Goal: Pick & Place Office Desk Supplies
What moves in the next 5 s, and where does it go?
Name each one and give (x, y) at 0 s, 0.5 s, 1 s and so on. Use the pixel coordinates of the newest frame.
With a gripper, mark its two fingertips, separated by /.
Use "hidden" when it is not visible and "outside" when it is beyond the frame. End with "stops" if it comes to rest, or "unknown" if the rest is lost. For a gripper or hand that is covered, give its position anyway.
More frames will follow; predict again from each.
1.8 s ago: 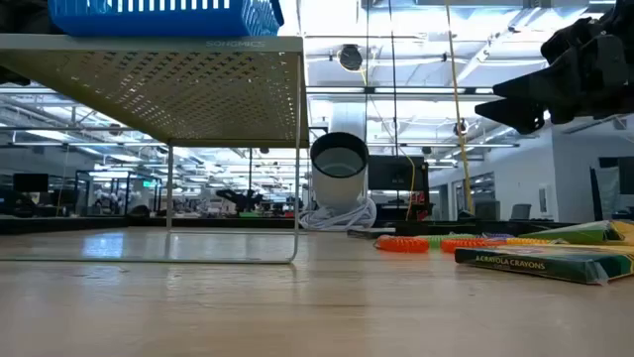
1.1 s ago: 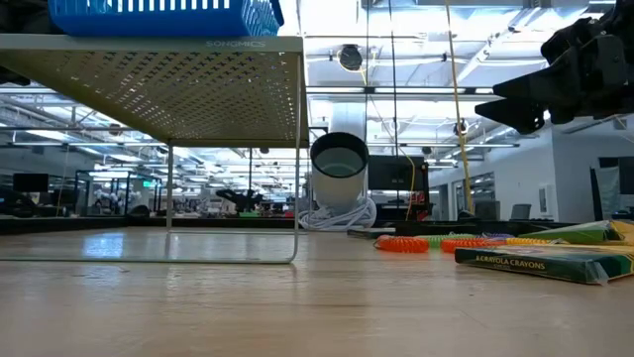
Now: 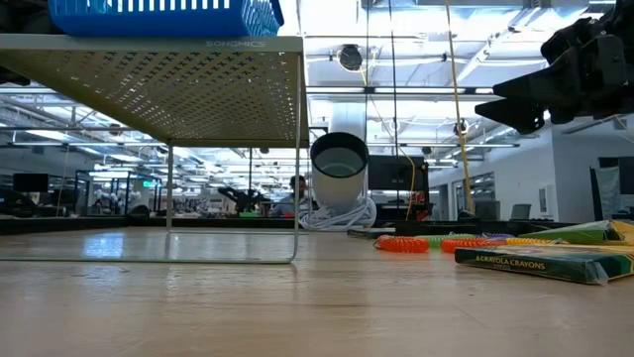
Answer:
yellow and green crayon box: (590, 236) (590, 236) (590, 236) (590, 236) (590, 236) (590, 236) (590, 236) (580, 235) (569, 235) (552, 233) (535, 232)
yellow spiral wristband: (535, 245) (535, 245) (535, 245) (535, 245) (535, 245) (535, 245) (535, 245) (535, 245) (535, 245) (531, 245) (521, 246)
purple spiral wristband: (491, 239) (491, 239) (491, 239) (491, 239) (491, 239) (491, 239) (491, 239) (489, 239) (486, 239) (481, 239) (474, 239)
robot's right gripper: (498, 113)/(482, 129) (498, 113)/(482, 129) (498, 113)/(482, 129) (496, 73)/(479, 103) (481, 79)/(482, 112) (504, 71)/(504, 117) (606, 186)/outside (610, 228)/outside (587, 211)/(630, 238) (565, 199)/(594, 229) (570, 220)/(587, 239)

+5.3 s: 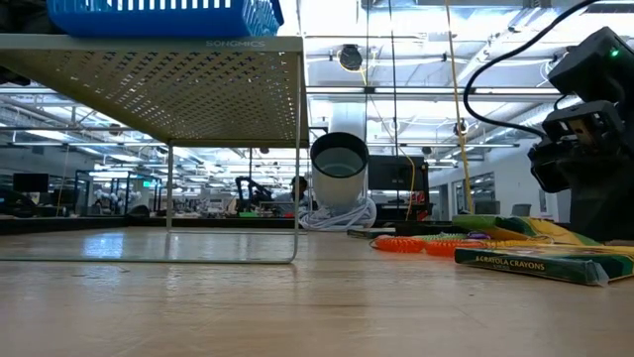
yellow and green crayon box: (529, 232) (495, 177) (461, 122) (453, 100) (547, 213) (566, 236) (566, 236) (565, 236) (564, 236) (563, 236) (560, 224)
orange spiral wristband: (457, 248) (446, 249) (436, 250) (428, 251) stops
yellow spiral wristband: (517, 246) (505, 246) (492, 246) (482, 246) stops
robot's left gripper: (127, 16)/(106, 2) (127, 16)/(106, 2) (127, 16)/(106, 2) (127, 16)/(106, 2) (127, 16)/(106, 2) (127, 7)/outside (127, 1)/outside stops
robot's right gripper: (575, 226)/(583, 236) (550, 216)/(550, 216) (490, 104)/(490, 104) (483, 18)/(483, 18) outside (491, 32)/(478, 47) (568, 174)/(524, 191) (552, 199)/(529, 212) (614, 216)/(611, 241) (630, 234)/outside (630, 235)/(629, 243)

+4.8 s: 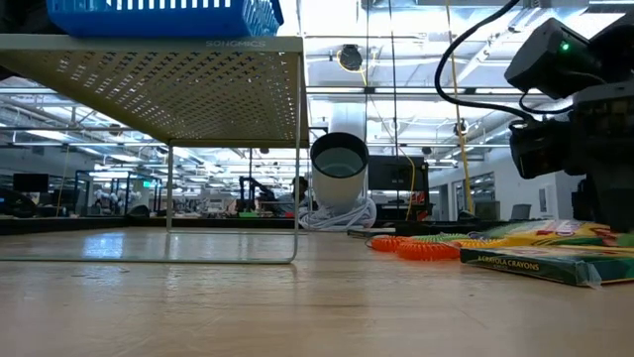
yellow and green crayon box: (562, 236) (559, 206) (473, 75) (432, 31) (406, 36) (375, 36) (371, 34) (371, 38) (361, 32) (312, 6) (245, 7)
robot's left gripper: (127, 1)/outside outside outside (163, 17)/(161, 7) (230, 8)/outside outside outside outside outside outside (238, 20)/(238, 20)
robot's right gripper: (632, 235)/(632, 252) (601, 193)/(600, 196) (487, 74)/(486, 77) (433, 52)/(433, 52) (412, 67)/(412, 68) (381, 60)/(382, 61) (381, 60)/(381, 60) (381, 65)/(382, 65) (381, 69)/(382, 70) (397, 68)/(401, 72) (398, 68)/(402, 72)

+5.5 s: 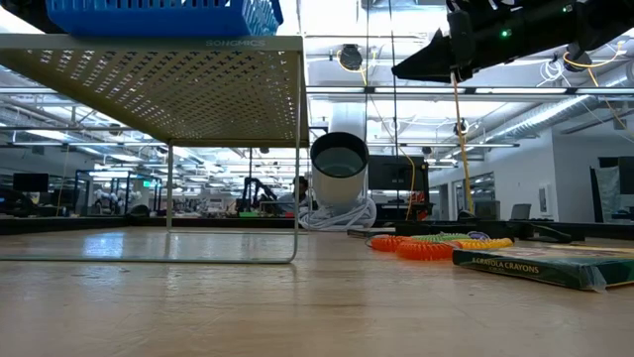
robot's left gripper: (241, 40)/(242, 39) (238, 43)/(246, 35) (196, 9)/(208, 8) outside (244, 15)/(248, 8) (204, 71)/(220, 62) (211, 94)/(227, 83) (240, 35)/(248, 20) (243, 38)/(245, 20) (252, 38)/(255, 20) (252, 39)/(255, 21)
robot's right gripper: (398, 68)/(402, 72) (398, 68)/(402, 72) (398, 70)/(402, 73) (399, 72)/(403, 76) (399, 71)/(403, 76) (399, 71)/(403, 76) (399, 71)/(403, 76) (401, 78)/(405, 84) (506, 33)/(489, 65) outside outside

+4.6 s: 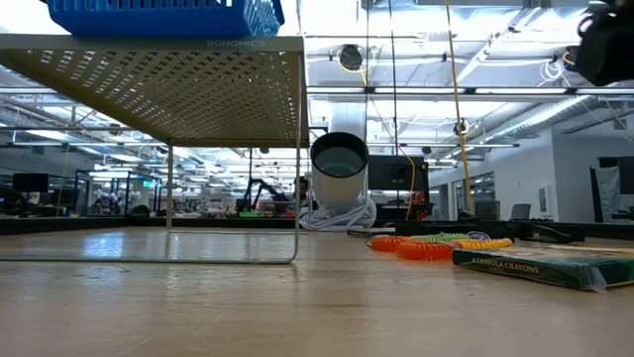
yellow and green crayon box: hidden hidden (577, 244) (535, 243) (535, 243) (530, 244) (516, 228) (462, 145) (433, 59) (388, 5) (394, 1)
orange spiral wristband: (396, 243) (396, 243) (396, 243) (396, 243) (396, 243) (396, 243) (387, 243) (353, 244) (347, 244) stops
orange spiral wristband: (428, 251) (428, 251) (428, 251) (428, 251) (428, 251) (425, 251) (417, 252) (395, 252) stops
green spiral wristband: (439, 240) (439, 240) (439, 240) (439, 240) (439, 240) (434, 240) (427, 240) (405, 242) stops
yellow spiral wristband: (482, 246) (482, 246) (482, 246) (482, 246) (482, 246) (478, 246) (473, 247) (461, 249) stops
purple spiral wristband: (468, 238) (468, 238) (468, 238) (454, 238) stops
robot's left gripper: (252, 39)/(255, 21) (252, 40)/(255, 21) (252, 40)/(255, 22) (252, 40)/(255, 22) (252, 40)/(255, 22) (252, 40)/(255, 23) (252, 41)/(254, 23) (255, 32)/(259, 12) (306, 0)/outside outside outside
robot's right gripper: outside outside (528, 215)/(528, 215) (520, 184)/(524, 194) (559, 217)/(571, 228) (544, 230)/(551, 240) (523, 214)/(524, 215) (464, 91)/(464, 91) (446, 7)/(446, 7) outside outside

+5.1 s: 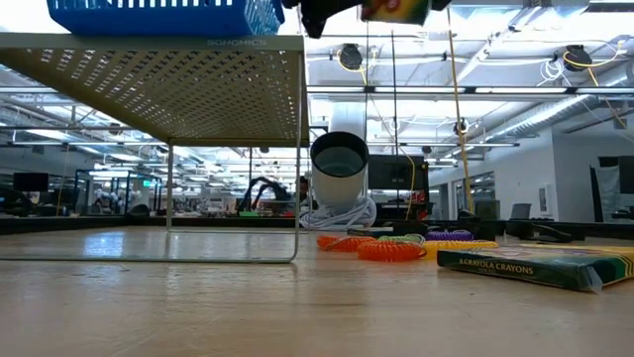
yellow and green crayon box: (395, 1) (373, 2) (374, 1) (376, 0) hidden hidden hidden hidden (388, 9) (380, 14) (376, 21)
robot's right gripper: outside outside outside outside outside outside outside (391, 16)/(390, 18) (402, 23)/(400, 26) (394, 31)/(392, 33) (392, 36)/(390, 39)

